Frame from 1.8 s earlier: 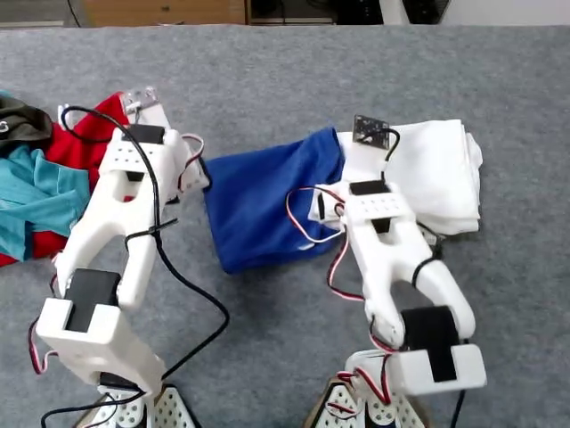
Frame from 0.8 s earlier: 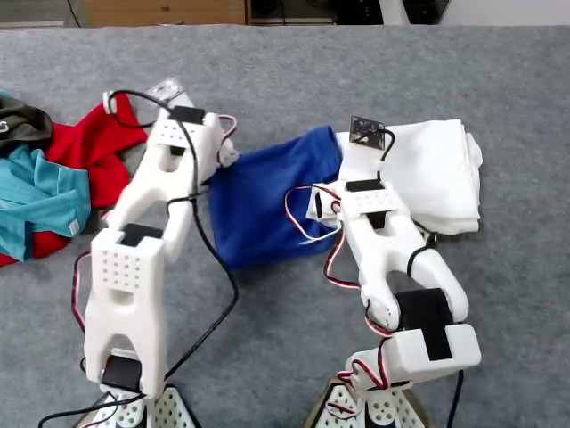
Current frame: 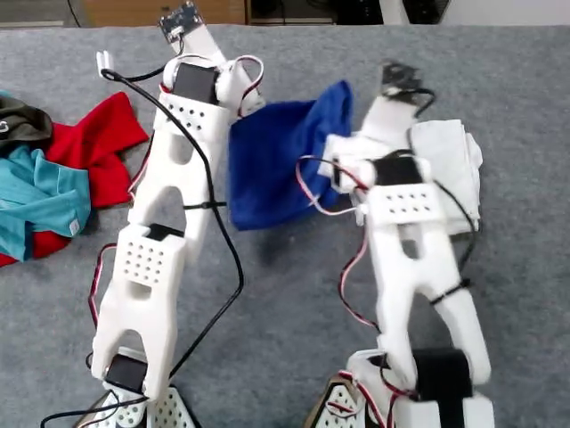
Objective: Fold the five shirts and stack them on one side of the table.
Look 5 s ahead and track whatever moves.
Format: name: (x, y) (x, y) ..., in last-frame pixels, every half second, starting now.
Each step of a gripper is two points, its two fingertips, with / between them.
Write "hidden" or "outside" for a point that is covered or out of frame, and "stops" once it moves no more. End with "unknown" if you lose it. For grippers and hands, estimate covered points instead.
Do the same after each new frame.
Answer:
blue shirt: (292, 160) (372, 144) (405, 154) (426, 168) (417, 177) stops
turquoise printed T-shirt: (36, 198) (36, 198) (36, 198) (36, 198) (36, 198) (36, 198) (36, 198) (38, 199) (60, 206) (107, 218) (146, 228)
dark olive shirt: (20, 125) (20, 125) (20, 125) (20, 125) (20, 125) (20, 125) (20, 125) (21, 125) (23, 128) (24, 134) (25, 140)
left gripper: (235, 126)/(229, 128) (313, 120)/(306, 123) (348, 132)/(341, 135) (374, 140)/(366, 145) (369, 134)/(349, 145) (274, 112)/(248, 116) (118, 155)/(96, 165) (16, 196)/(3, 208) (40, 207)/(27, 214) (105, 217)/(75, 227) (148, 227)/(106, 240)
right gripper: (347, 139)/(354, 139) (433, 136)/(440, 137) (464, 143)/(471, 146) (480, 150)/(494, 157) (468, 152)/(494, 164) (439, 141)/(470, 150) (376, 144)/(409, 146) (332, 154)/(364, 151) (324, 165)/(355, 160) (309, 173)/(340, 165) (294, 182)/(325, 172)

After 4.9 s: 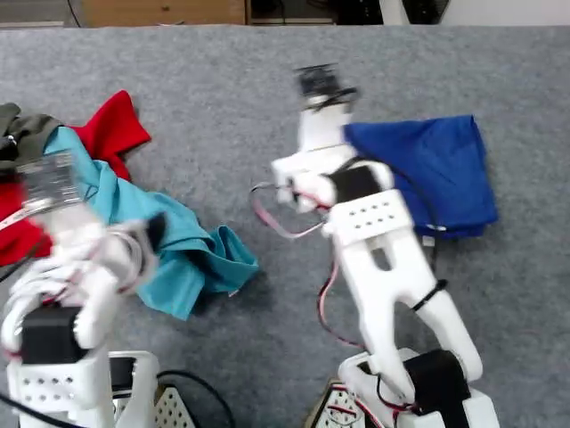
turquoise printed T-shirt: (145, 227) (150, 229) (155, 231) (167, 233) (203, 238) (226, 240) (228, 237) (237, 230) (258, 226) (269, 222) (253, 217)
left gripper: (157, 225)/(114, 237) (112, 237)/(75, 251) (66, 250)/(35, 265) (36, 258)/(8, 275) (66, 247)/(31, 268) (90, 242)/(49, 265) (96, 243)/(55, 267) (107, 245)/(65, 266) (141, 249)/(100, 262) (186, 247)/(154, 250) (146, 225)/(138, 227)
right gripper: (297, 179)/(329, 169) (285, 192)/(309, 184) (274, 204)/(289, 199) (275, 213)/(283, 210) (324, 208)/(332, 206) (304, 223)/(318, 216) (242, 230)/(259, 220) (292, 190)/(300, 188) (363, 165)/(370, 165) (374, 162)/(381, 162) (361, 168)/(370, 166)

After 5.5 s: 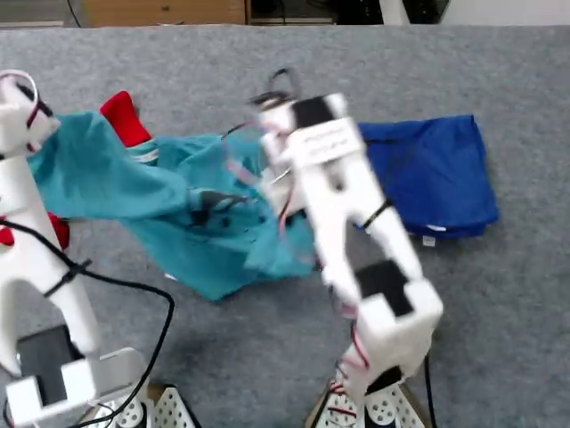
turquoise printed T-shirt: (183, 200) (193, 216) (211, 225) (213, 224) (217, 222) (224, 218) (269, 207) (314, 204) (324, 203) stops
left gripper: (37, 148)/(29, 152) (117, 107)/(97, 114) (128, 111)/(92, 123) (52, 148)/(17, 162) (83, 200)/(47, 212) (113, 242)/(76, 251) (149, 239)/(114, 246) (177, 267)/(148, 266) (205, 258)/(179, 253) (218, 247)/(195, 242) (216, 243)/(185, 237)
right gripper: (289, 218)/(313, 208) (232, 225)/(262, 205) (260, 191)/(291, 177) (259, 176)/(286, 167) (280, 176)/(296, 171) (312, 173)/(319, 172) (423, 165)/(430, 167) (487, 167)/(493, 170) (496, 169)/(502, 173) (494, 169)/(500, 172) (490, 168)/(496, 171)

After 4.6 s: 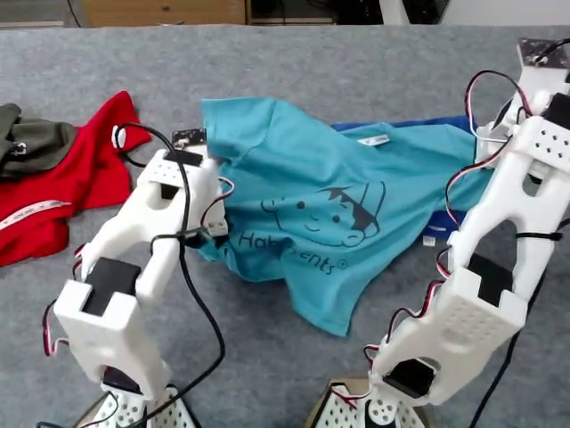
turquoise printed T-shirt: (324, 203) (322, 203) (322, 202) (321, 202) (319, 203) (305, 205) (257, 215) (256, 240) (259, 253) (262, 255) (264, 256)
left gripper: (220, 245)/(197, 241) (215, 243)/(183, 236) (209, 264)/(177, 259) (204, 254)/(184, 253) (191, 250)/(180, 250) (153, 244)/(146, 245) (57, 229)/(51, 233) (64, 262)/(58, 266) (75, 273)/(69, 277) (75, 275)/(69, 280) (72, 277)/(66, 282)
right gripper: (493, 169)/(500, 172) (489, 168)/(495, 171) (481, 165)/(487, 169) (473, 163)/(480, 167) (470, 162)/(476, 166) (466, 169)/(473, 172) (449, 208)/(456, 211) (419, 241)/(436, 243) (343, 211)/(374, 208) (265, 194)/(287, 187) (269, 209)/(277, 206)

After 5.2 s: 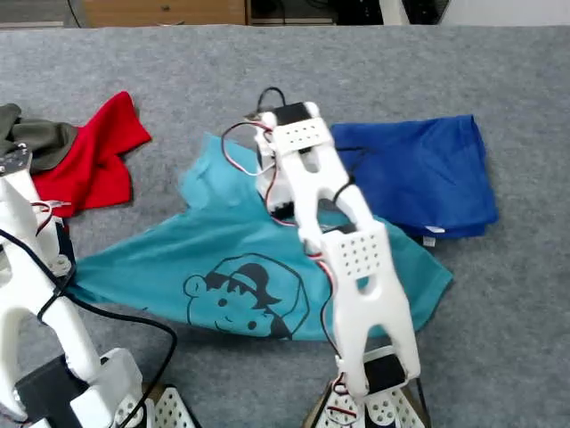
turquoise printed T-shirt: (266, 259) (269, 292) (267, 298) (250, 305) (248, 306) (249, 308) (249, 308) (248, 299) (245, 183) (268, 146) (276, 205)
left gripper: (72, 277)/(66, 282) (70, 283)/(64, 287) (73, 295)/(67, 300) (41, 325)/(35, 331) (43, 329)/(37, 334) (48, 325)/(42, 331) (48, 325)/(42, 331) (50, 308)/(44, 313) (43, 177)/(36, 181) (3, 180)/(0, 185) (4, 223)/(0, 227)
right gripper: (282, 215)/(289, 212) (320, 284)/(330, 282) (346, 262)/(361, 259) (285, 205)/(305, 197) (230, 194)/(252, 184) (222, 206)/(233, 200) (227, 210)/(234, 207) (221, 191)/(228, 187) (321, 9)/(330, 7) (425, 4)/(439, 3) (459, 4)/(475, 3)

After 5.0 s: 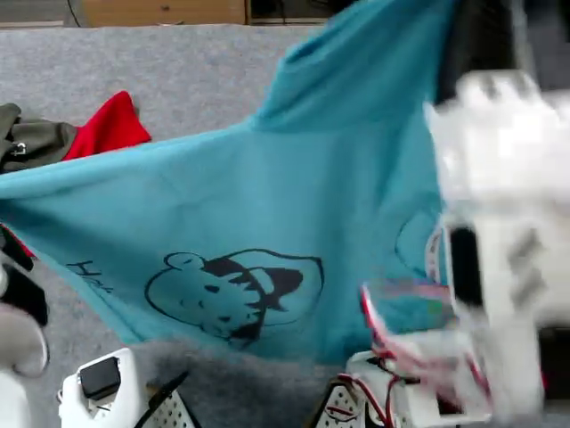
turquoise printed T-shirt: (276, 205) (261, 193) (246, 181) (239, 190) (243, 219) (245, 221) (245, 224) (245, 228) (245, 230) (248, 232) (251, 233)
left gripper: (4, 223)/(0, 227) (36, 185)/(31, 189) (69, 147)/(62, 151) (96, 145)/(89, 149) (112, 191)/(105, 193) (122, 214)/(115, 216) (128, 236)/(121, 238) (121, 255)/(114, 256) (114, 265)/(107, 266) (127, 284)/(118, 284) (133, 295)/(108, 289)
right gripper: (459, 4)/(475, 3) (404, 8)/(417, 6) (350, 11)/(360, 9) (317, 51)/(324, 49) (316, 130)/(324, 127) (318, 156)/(325, 153) (330, 203)/(336, 198) (341, 251)/(348, 246) (344, 279)/(351, 274) (345, 297)/(351, 292) (348, 302)/(362, 287)

